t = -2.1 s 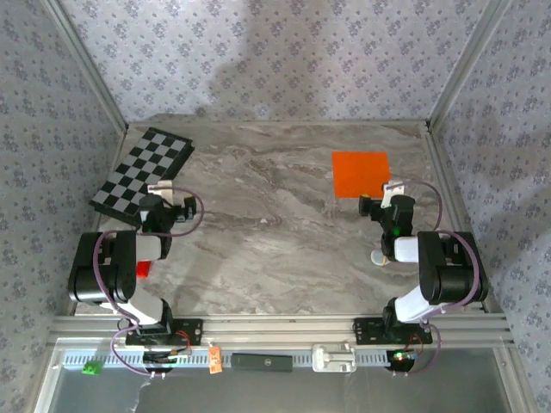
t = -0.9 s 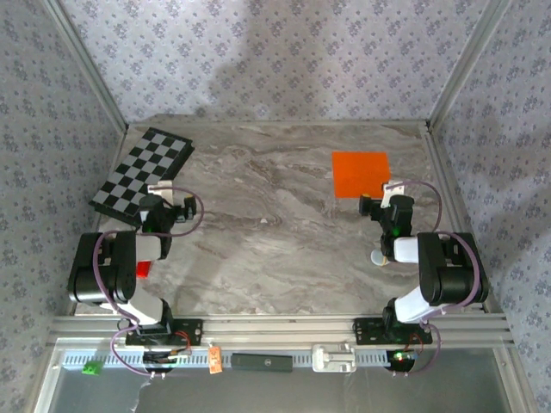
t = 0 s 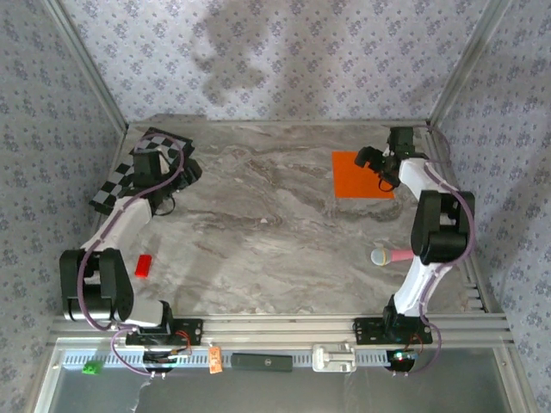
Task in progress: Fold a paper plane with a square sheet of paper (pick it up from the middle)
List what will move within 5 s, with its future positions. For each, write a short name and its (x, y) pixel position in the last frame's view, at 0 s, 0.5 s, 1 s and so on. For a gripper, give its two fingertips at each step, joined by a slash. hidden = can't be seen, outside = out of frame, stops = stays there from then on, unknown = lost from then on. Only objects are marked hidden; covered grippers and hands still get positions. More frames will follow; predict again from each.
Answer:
orange square paper sheet: (362, 175) (337, 182) (313, 189) (269, 210) (269, 210) (269, 210) (268, 219) (267, 228) stops
robot's left gripper: (172, 184)/(195, 169) (192, 185)/(212, 170) (193, 188)/(213, 172) (180, 194)/(200, 176) (235, 186)/(260, 190) (244, 203)/(267, 205) (239, 232)/(265, 228) (251, 217)/(278, 221) (254, 224)/(278, 232) stops
robot's right gripper: (361, 161)/(385, 175) (349, 161)/(370, 176) (295, 180)/(318, 194) (243, 198)/(266, 210) (296, 174)/(321, 186) (313, 186)/(337, 199) (314, 184)/(338, 198) (327, 181)/(351, 197) (332, 182)/(356, 198) stops

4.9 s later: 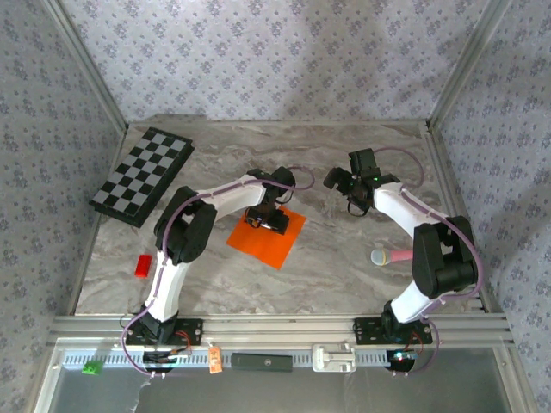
orange square paper sheet: (267, 234) (264, 219) (280, 198) (276, 208) (273, 218) (270, 219) stops
robot's left gripper: (257, 226)/(277, 232) (261, 213)/(267, 212) (274, 196)/(279, 193) (268, 209)/(271, 207) (264, 218)/(267, 216) (255, 217)/(265, 214) (254, 226)/(265, 223) stops
robot's right gripper: (332, 182)/(356, 198) (330, 181)/(354, 196) (315, 179)/(333, 191) (292, 203)/(298, 206) (279, 210)/(281, 210) (280, 214)/(281, 214) (278, 211)/(281, 212) (289, 200)/(294, 203) (290, 202)/(295, 205) (289, 204)/(293, 207) (287, 206)/(291, 208)

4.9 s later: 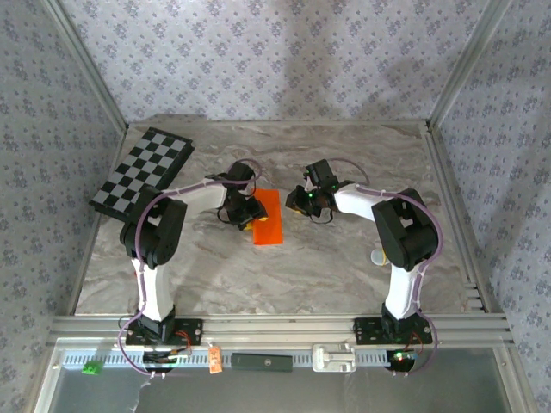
robot's left gripper: (253, 227)/(263, 221) (252, 229)/(263, 223) (252, 230)/(263, 224) (252, 230)/(263, 224) (253, 226)/(264, 220) (248, 199)/(253, 196) (265, 216)/(266, 216) (259, 221)/(259, 221) (248, 224)/(248, 223) (260, 213)/(261, 213) (248, 217)/(249, 216)
robot's right gripper: (288, 205)/(292, 208) (280, 212)/(284, 214) (274, 210)/(278, 212) (274, 213)/(277, 214) (277, 216)/(279, 216) stops

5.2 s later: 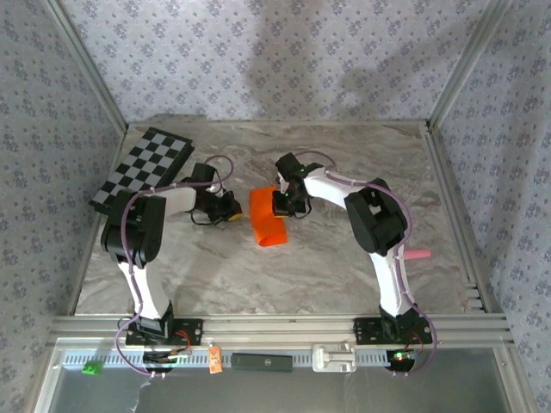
robot's left gripper: (241, 214)/(242, 214) (260, 209)/(260, 208) (240, 202)/(240, 201) (263, 197)/(264, 197) (245, 194)/(246, 194) (254, 191)/(254, 191) (263, 204)/(263, 204) (262, 204)/(262, 204) (262, 204)/(262, 204) stops

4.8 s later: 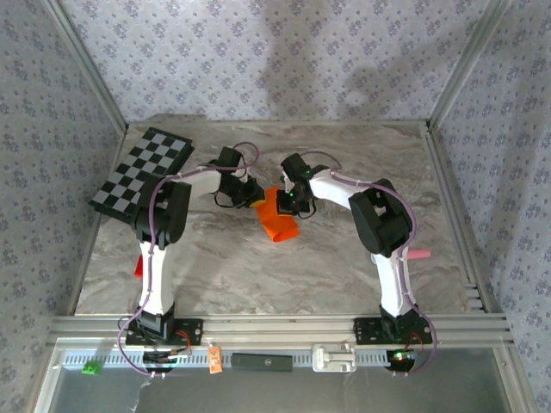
robot's left gripper: (262, 203)/(264, 201) (265, 219)/(266, 219) (266, 222)/(266, 222) (266, 227)/(266, 227) (268, 222)/(268, 222) (266, 229)/(266, 229) (264, 232)/(264, 232) (269, 232)/(269, 232) (266, 243)/(266, 243) (264, 226)/(264, 226) (265, 225)/(265, 225)

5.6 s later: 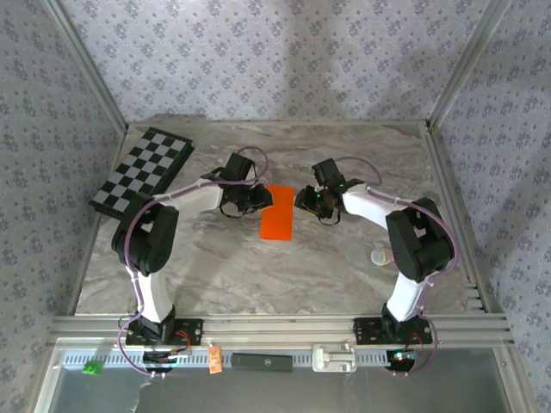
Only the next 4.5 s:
robot's right gripper: (298, 205)/(308, 210) (296, 208)/(304, 212) (289, 217)/(298, 222) (287, 226)/(297, 231) (286, 231)/(295, 234) (285, 231)/(292, 234) (285, 227)/(291, 230) (289, 228)/(290, 228) (291, 230)/(291, 230) (280, 221)/(280, 222)

